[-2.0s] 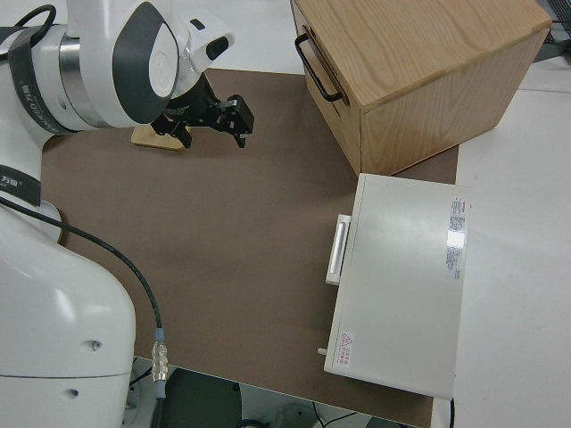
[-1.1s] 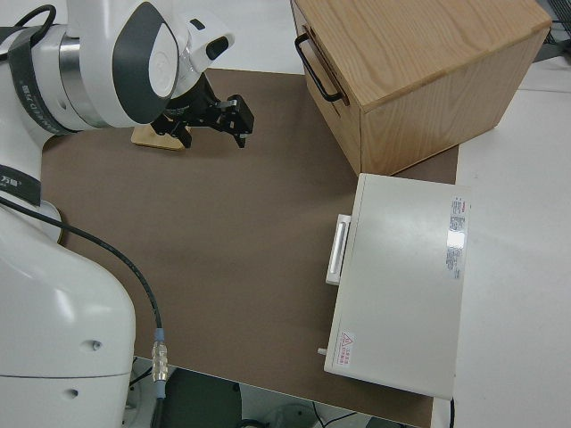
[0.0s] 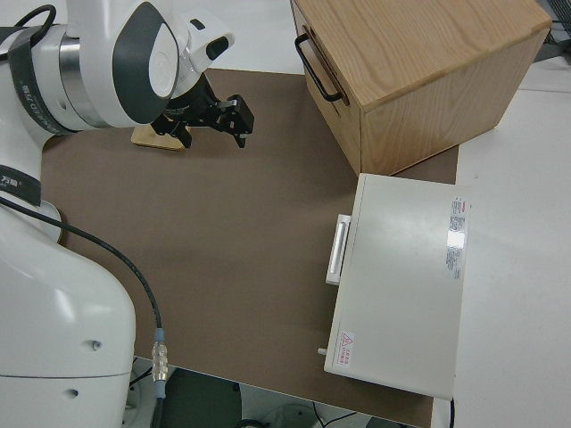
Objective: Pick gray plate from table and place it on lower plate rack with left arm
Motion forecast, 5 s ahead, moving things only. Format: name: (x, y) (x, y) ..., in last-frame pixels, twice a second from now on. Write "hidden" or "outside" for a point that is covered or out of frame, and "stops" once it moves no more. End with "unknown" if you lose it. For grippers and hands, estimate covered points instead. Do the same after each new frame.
gray plate: (30, 227) (30, 227) (30, 227) (30, 227) (30, 227) (30, 227) (30, 227) (30, 227) (30, 227) (28, 214) (25, 199)

